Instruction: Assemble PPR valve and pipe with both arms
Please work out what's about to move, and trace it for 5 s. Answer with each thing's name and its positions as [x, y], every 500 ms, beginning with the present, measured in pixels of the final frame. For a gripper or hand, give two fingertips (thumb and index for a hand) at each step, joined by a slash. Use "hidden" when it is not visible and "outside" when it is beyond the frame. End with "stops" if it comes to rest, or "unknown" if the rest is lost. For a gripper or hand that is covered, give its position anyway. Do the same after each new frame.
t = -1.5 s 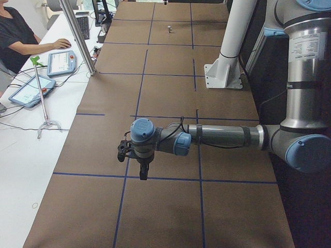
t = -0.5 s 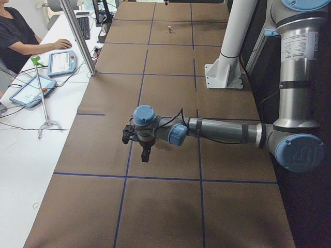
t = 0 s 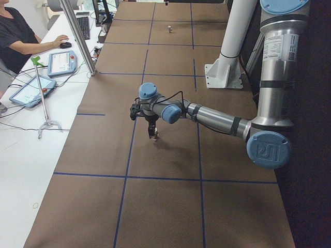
white and brass PPR valve: [155, 134] [155, 134] [155, 134] [155, 134] [155, 134] [155, 134] [148, 124] [148, 99] [155, 83] [161, 72] [164, 71]
person's hand: [63, 40]/[69, 38] [63, 38]/[69, 35] [63, 35]/[69, 33] [64, 42]/[71, 43] [64, 42]/[71, 44] [64, 41]/[71, 43] [64, 42]/[71, 44] [65, 42]/[71, 44] [64, 42]/[71, 43] stops
robot's left gripper: [152, 136]/[154, 122] [155, 135]/[157, 122] [155, 135]/[157, 124] [155, 134]/[156, 124] [155, 135]/[156, 125] [155, 134]/[156, 128] [150, 127]/[151, 123] [147, 99]/[148, 94] [159, 77]/[160, 74] [164, 69]/[164, 66] [164, 68]/[164, 65]

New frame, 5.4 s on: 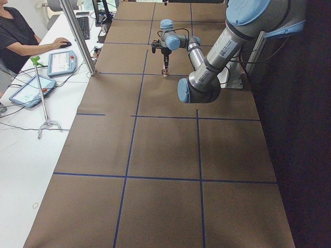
person's hand: [63, 41]/[70, 41] [64, 41]/[71, 42] [64, 41]/[71, 43] [54, 46]/[60, 49] [43, 52]/[48, 56] [35, 56]/[40, 61] [36, 56]/[40, 59] [31, 55]/[34, 53] outside outside outside
robot's left gripper: [166, 68]/[166, 65] [167, 69]/[167, 66] [167, 69]/[167, 63] [167, 66]/[167, 59] [167, 64]/[167, 55] [167, 64]/[168, 54] [168, 65]/[168, 55] [168, 65]/[168, 56] [168, 65]/[168, 56] [169, 67]/[169, 57] [169, 76]/[170, 67]
robot's right gripper: [167, 6]/[165, 3] [167, 6]/[165, 3] [167, 6]/[165, 3] [167, 9]/[165, 6] [167, 19]/[165, 15] [170, 27]/[168, 23] [171, 31]/[170, 27] [172, 33]/[170, 29] [170, 33]/[169, 31] [165, 34]/[165, 33] [162, 44]/[163, 43]

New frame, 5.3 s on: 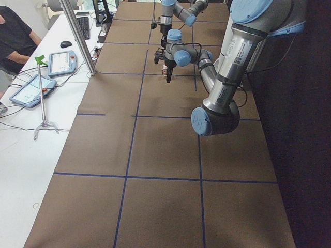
small metal pipe fitting: [164, 49] [164, 53] [164, 56] [164, 58] [164, 59] hidden hidden hidden hidden hidden hidden
robot's left gripper: [168, 81]/[170, 72] [169, 90]/[170, 81] [169, 91]/[170, 82] [169, 90]/[171, 82] [169, 90]/[171, 81] [169, 90]/[171, 81] [169, 90]/[170, 81] [169, 90]/[170, 81] [169, 90]/[170, 81] [169, 89]/[170, 80] [164, 91]/[167, 82]
robot's right gripper: [163, 50]/[164, 50] [165, 59]/[167, 58] [165, 62]/[166, 61] [165, 63]/[167, 62] [166, 64]/[167, 63] [166, 65]/[167, 63] [165, 65]/[167, 63] [164, 66]/[168, 62] [165, 63]/[169, 58] [168, 45]/[172, 41] [167, 30]/[169, 26]

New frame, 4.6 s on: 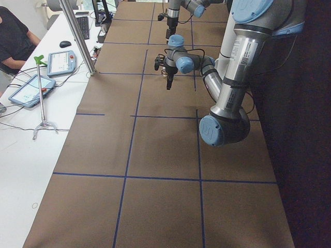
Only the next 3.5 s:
robot's left gripper: [168, 89]/[170, 80] [163, 92]/[167, 83] [155, 111]/[162, 100] [146, 150]/[155, 136] [147, 167]/[155, 150] [150, 166]/[156, 149] [148, 162]/[155, 146] [147, 164]/[154, 147]
robot's right gripper: [169, 42]/[172, 39] [167, 28]/[168, 23] [167, 14]/[166, 10] [167, 7]/[165, 2] [169, 5]/[167, 1] stops

